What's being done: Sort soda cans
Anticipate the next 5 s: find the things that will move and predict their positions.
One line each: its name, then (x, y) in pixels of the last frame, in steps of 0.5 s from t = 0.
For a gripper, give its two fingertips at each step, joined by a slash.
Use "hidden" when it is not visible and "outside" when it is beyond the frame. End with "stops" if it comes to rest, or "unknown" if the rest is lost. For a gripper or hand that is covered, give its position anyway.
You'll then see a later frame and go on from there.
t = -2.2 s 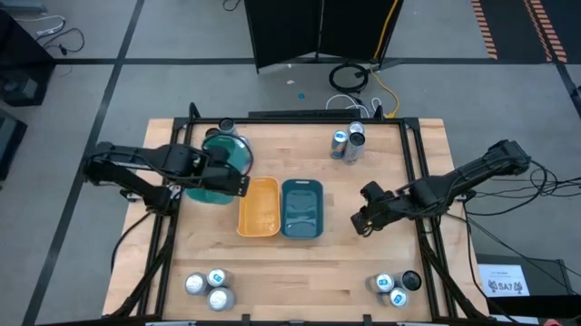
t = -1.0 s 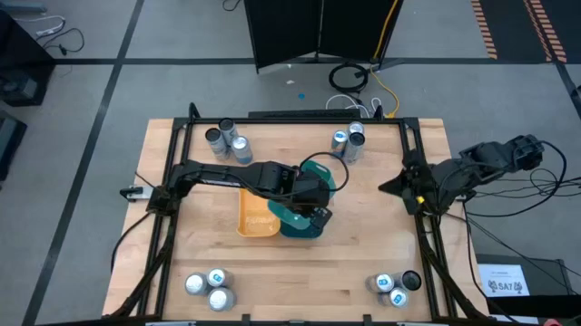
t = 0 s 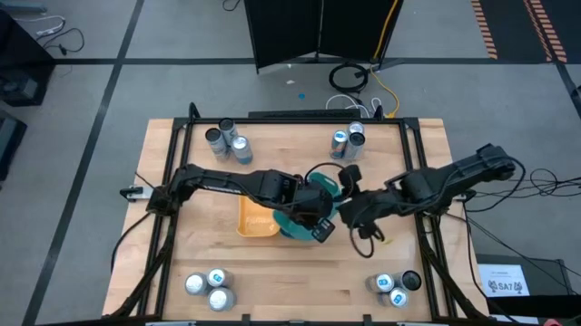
green plastic tray: (307, 206) (301, 210) (299, 206) (317, 192) (346, 182) (363, 191) (364, 206) (362, 213) stops
robot's left gripper: (317, 220)/(317, 220) (314, 225)/(314, 225) (313, 214)/(314, 214) (323, 210)/(327, 215) (295, 179)/(301, 185) (249, 168)/(256, 173) (233, 176)/(239, 179) (231, 183)/(236, 186) (235, 183)/(240, 186) (235, 183)/(240, 186) (242, 186)/(246, 191)
robot's right gripper: (334, 207)/(332, 199) (329, 212)/(326, 206) (332, 210)/(332, 210) (344, 202)/(344, 202) (373, 195)/(373, 195) (386, 212)/(386, 212) (383, 224)/(383, 224) (387, 216)/(387, 216) (389, 209)/(386, 208) (381, 212)/(380, 206) (383, 217)/(389, 216)

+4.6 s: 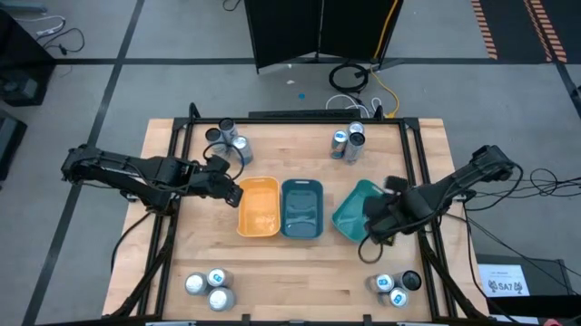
green plastic tray: (363, 211) (363, 211) (363, 211) (362, 211) (361, 210) (358, 209) (353, 207) (347, 205) stops
robot's right gripper: (379, 212)/(381, 206) (381, 222)/(387, 222) (380, 217)/(391, 220) (383, 217)/(387, 218) (381, 206)/(381, 206) (371, 197)/(371, 197) (367, 198)/(367, 198) (362, 197)/(366, 197) (373, 196)/(379, 195) (372, 228)/(378, 225) (364, 230)/(369, 228)

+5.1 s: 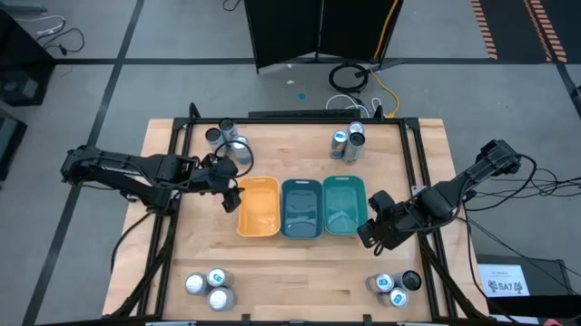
robot's left gripper: (237, 175)/(245, 189) (241, 175)/(251, 189) (250, 164)/(261, 175) (248, 148)/(258, 162) (244, 129)/(247, 148) (248, 136)/(246, 154) (247, 132)/(245, 149) (242, 133)/(240, 150) (241, 134)/(240, 150) (242, 133)/(242, 150) (246, 128)/(245, 149)
robot's right gripper: (364, 230)/(369, 227) (353, 209)/(357, 205) (356, 190)/(360, 184) (358, 198)/(358, 192) (352, 198)/(353, 193) (343, 197)/(344, 193) (338, 201)/(339, 196) stops

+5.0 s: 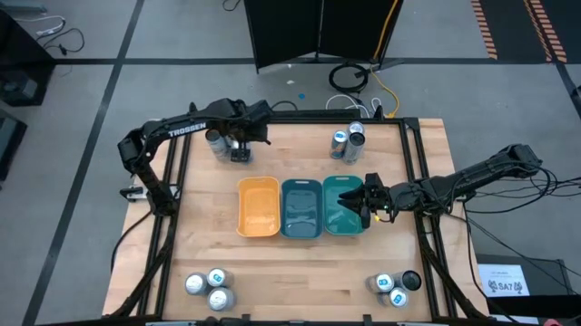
silver and blue soda can: (241, 149) (241, 149) (241, 149) (241, 149) (241, 149) (241, 149) (249, 149) (259, 167) (259, 188) (248, 190) (249, 191)
robot's left gripper: (246, 128)/(245, 149) (250, 130)/(249, 151) (247, 131)/(245, 152) (245, 135)/(242, 154) (243, 136)/(241, 154) (240, 136)/(238, 152) (245, 129)/(247, 146) (253, 150)/(257, 168) (251, 173)/(255, 191) (246, 174)/(251, 191) (247, 175)/(252, 191)

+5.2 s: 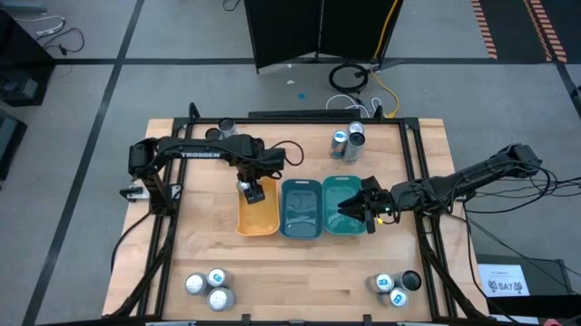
robot's left gripper: (247, 175)/(252, 191) (244, 174)/(250, 193) (241, 171)/(247, 191) (246, 162)/(251, 183) (254, 158)/(249, 179) (261, 151)/(254, 172) (235, 139)/(234, 162) (230, 146)/(230, 168) (231, 146)/(231, 168) (228, 143)/(232, 162) (218, 137)/(227, 155)
robot's right gripper: (337, 210)/(338, 206) (337, 210)/(338, 206) (337, 210)/(338, 205) (337, 210)/(338, 205) (337, 192)/(339, 188) (337, 181)/(338, 177) (332, 169)/(335, 165) (332, 147)/(336, 144) (324, 149)/(329, 147) (333, 170)/(337, 166) (342, 196)/(346, 193)

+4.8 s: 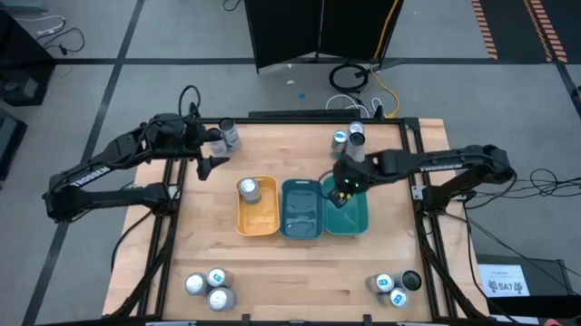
robot's left gripper: (223, 138)/(230, 157) (226, 156)/(239, 171) (222, 189)/(239, 203) (195, 241)/(208, 260) (201, 245)/(213, 265) (199, 236)/(209, 258) (197, 239)/(207, 261) (188, 264)/(192, 291) (192, 270)/(194, 298) (196, 273)/(198, 299) (194, 271)/(196, 292)
robot's right gripper: (337, 191)/(341, 187) (354, 199)/(358, 196) (373, 200)/(376, 196) (374, 200)/(377, 196) (364, 195)/(368, 192) (350, 211)/(353, 208) (349, 221)/(353, 218) stops

